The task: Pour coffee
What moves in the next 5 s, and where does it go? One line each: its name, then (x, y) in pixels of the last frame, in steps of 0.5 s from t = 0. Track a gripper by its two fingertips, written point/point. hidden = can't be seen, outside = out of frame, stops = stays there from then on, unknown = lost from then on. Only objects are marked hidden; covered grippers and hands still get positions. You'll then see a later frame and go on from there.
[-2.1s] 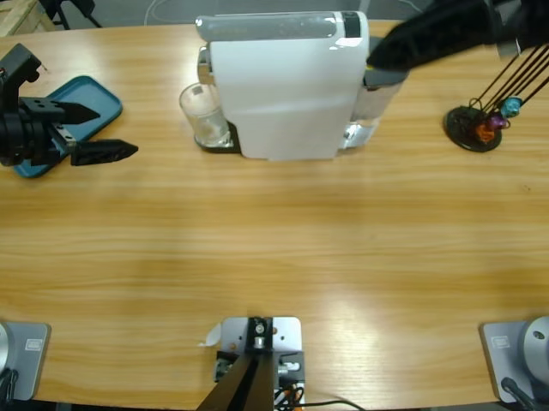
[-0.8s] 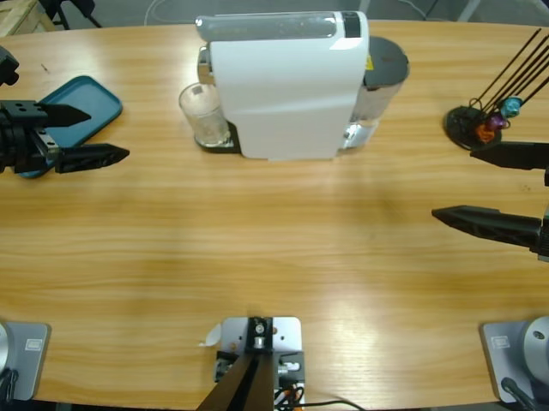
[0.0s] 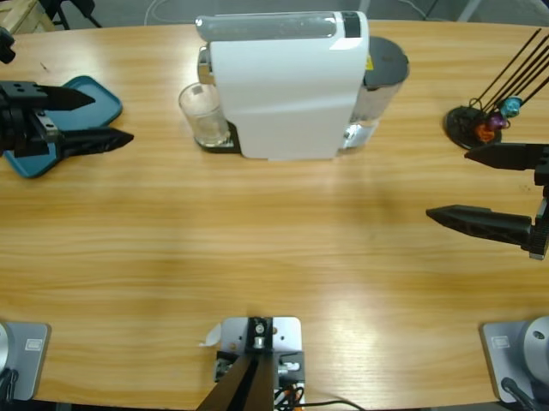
robot's left gripper: (70, 88)/(106, 127) (63, 73)/(102, 111) (69, 75)/(107, 117) (71, 75)/(108, 120) (77, 78)/(112, 124) (74, 75)/(109, 122) (46, 65)/(78, 117) (104, 67)/(123, 115) (142, 60)/(157, 102) (166, 73)/(177, 116) (184, 74)/(193, 119)
robot's right gripper: (459, 215)/(492, 160) (458, 214)/(492, 160) (457, 213)/(491, 160) (457, 213)/(491, 160) (457, 213)/(490, 160) (455, 216)/(489, 163) (453, 216)/(486, 163) (441, 220)/(474, 169) (434, 223)/(467, 173) stops

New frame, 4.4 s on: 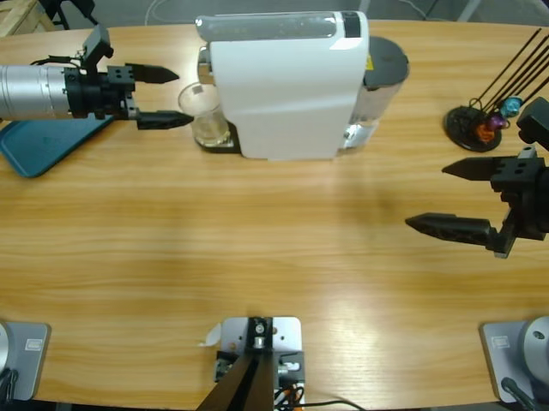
clear glass cup: (204, 115) (204, 115) (204, 115) (204, 115) (204, 114) (203, 113) (150, 96) (96, 80) (54, 87) (36, 98) (47, 103)
robot's left gripper: (163, 72)/(175, 114) (182, 73)/(191, 118) (185, 70)/(196, 114) (188, 73)/(201, 117) (190, 80)/(198, 104) (194, 94)/(194, 94) (184, 89)/(184, 89) (80, 49)/(80, 49) (10, 63)/(10, 63) (21, 79)/(21, 79) (30, 87)/(30, 87)

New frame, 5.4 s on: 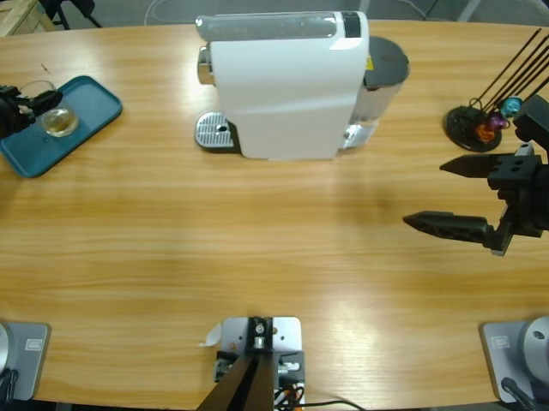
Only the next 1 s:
robot's left gripper: (4, 92)/(55, 97) outside/(50, 97) outside

